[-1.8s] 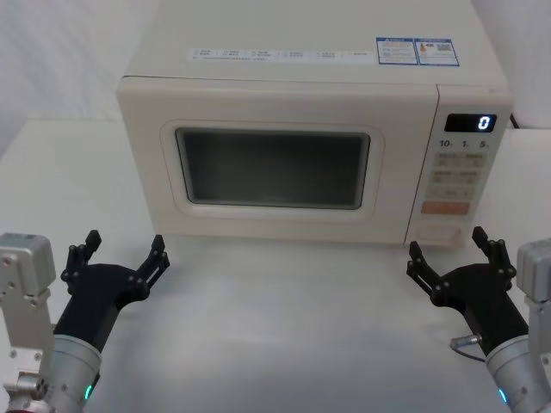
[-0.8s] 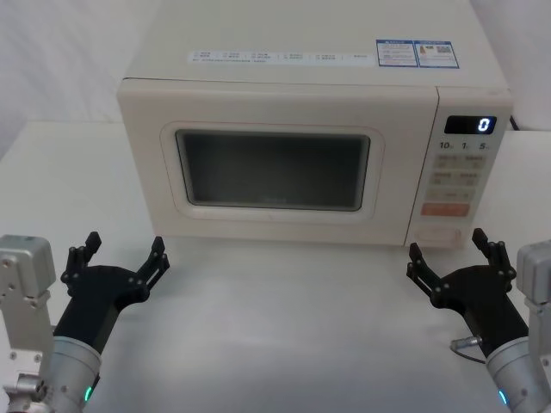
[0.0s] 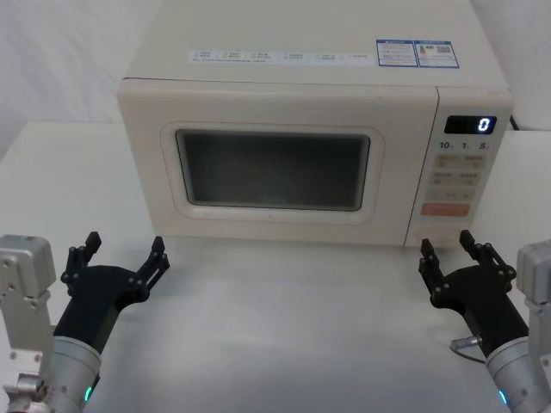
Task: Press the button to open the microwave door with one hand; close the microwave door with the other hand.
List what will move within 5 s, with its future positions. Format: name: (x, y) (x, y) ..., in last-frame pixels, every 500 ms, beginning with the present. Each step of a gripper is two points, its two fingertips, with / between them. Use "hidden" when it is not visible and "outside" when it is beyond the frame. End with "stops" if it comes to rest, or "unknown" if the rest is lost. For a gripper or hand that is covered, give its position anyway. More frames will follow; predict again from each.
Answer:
right gripper: (426, 243)/(465, 234) (442, 241)/(453, 238) (444, 238)/(452, 237) (447, 236)/(454, 236) (448, 235)/(456, 234) (440, 238)/(448, 237) (433, 238)/(441, 237) (428, 239)/(436, 238) (428, 238)/(436, 238) (433, 233)/(440, 233) (432, 229)/(439, 229)

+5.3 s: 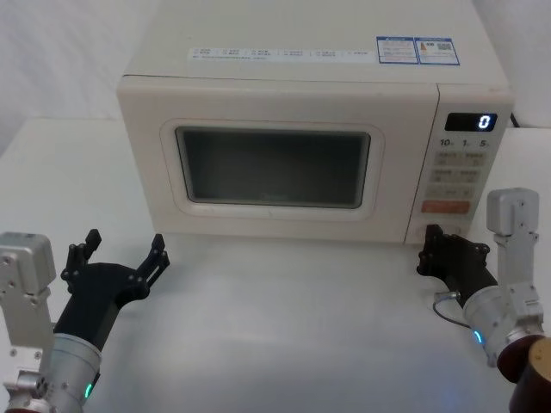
cream microwave door with window: (277, 161) (277, 161) (275, 161) (271, 170) (253, 222) (200, 256) (189, 269) stops
right gripper: (430, 227)/(437, 227) (427, 230)/(434, 229) (425, 228)/(433, 228) (423, 227)/(431, 227) (418, 226)/(428, 225) (423, 231)/(432, 230) (433, 230)/(440, 230) (445, 220)/(453, 219) (468, 199)/(476, 198) (495, 192)/(503, 190) (500, 194)/(510, 192)

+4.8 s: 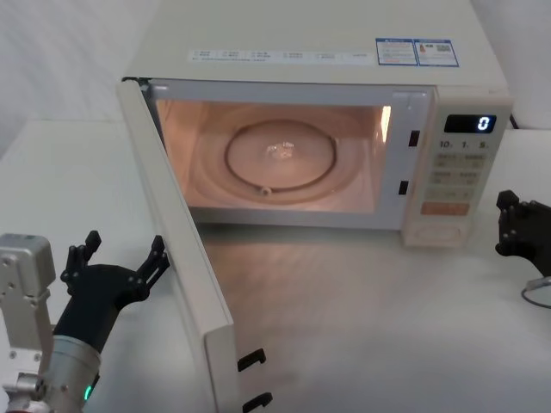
left gripper: (95, 235)/(158, 239) (95, 235)/(158, 239) (95, 235)/(158, 239) (96, 235)/(157, 239) (99, 234)/(155, 238) (102, 234)/(152, 238) (113, 235)/(140, 237) (121, 239)/(128, 240) (129, 239)/(136, 240) (99, 232)/(107, 233) (94, 222)/(102, 225)
right gripper: (502, 194)/(511, 193) (496, 194)/(510, 190) (482, 197)/(522, 186) (473, 199)/(530, 183) stops

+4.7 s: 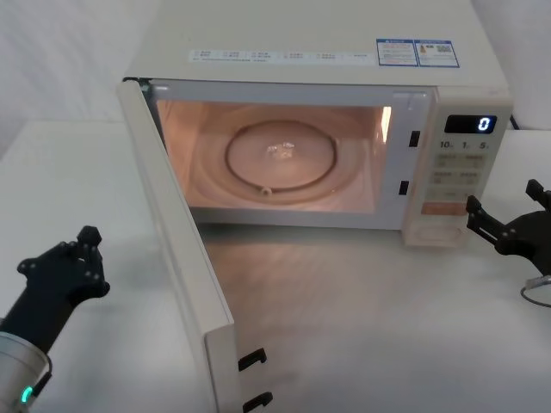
cream microwave door with window: (189, 269) (189, 269) (189, 269) (205, 261) (232, 245) (262, 215) (275, 187) (277, 178) (278, 172) (277, 166) (275, 161)
left gripper: (87, 229)/(95, 231) (100, 217)/(108, 221) (112, 205)/(121, 211) (147, 198)/(155, 206) (199, 192)/(206, 201) (252, 172)/(258, 182) (294, 152)/(300, 161) (325, 142)/(332, 150) (344, 131)/(351, 138) (346, 123)/(353, 129) (339, 114)/(346, 119)

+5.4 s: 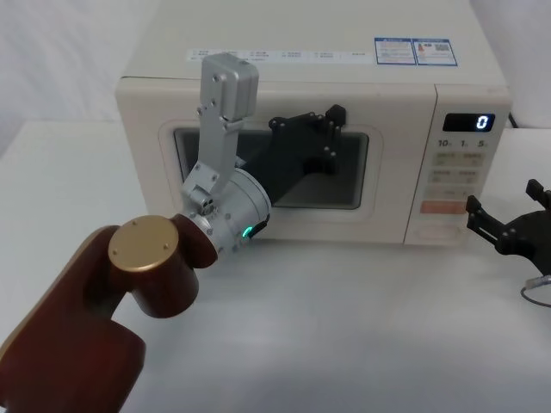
left gripper: (336, 108)/(343, 113) (366, 128)/(373, 134) (327, 158)/(334, 165) (256, 185)/(263, 190) (169, 207)/(177, 210) (116, 219)/(123, 221) (95, 229)/(103, 230) (104, 227)/(111, 228) (110, 225)/(117, 226) stops

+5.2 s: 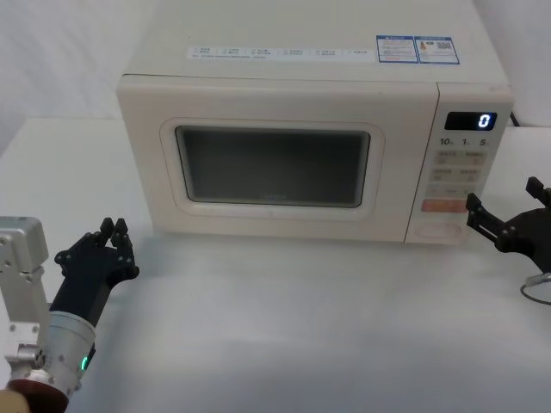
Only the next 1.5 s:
left gripper: (108, 221)/(121, 222) (96, 219)/(135, 220) (85, 220)/(146, 222) (85, 222)/(146, 224)

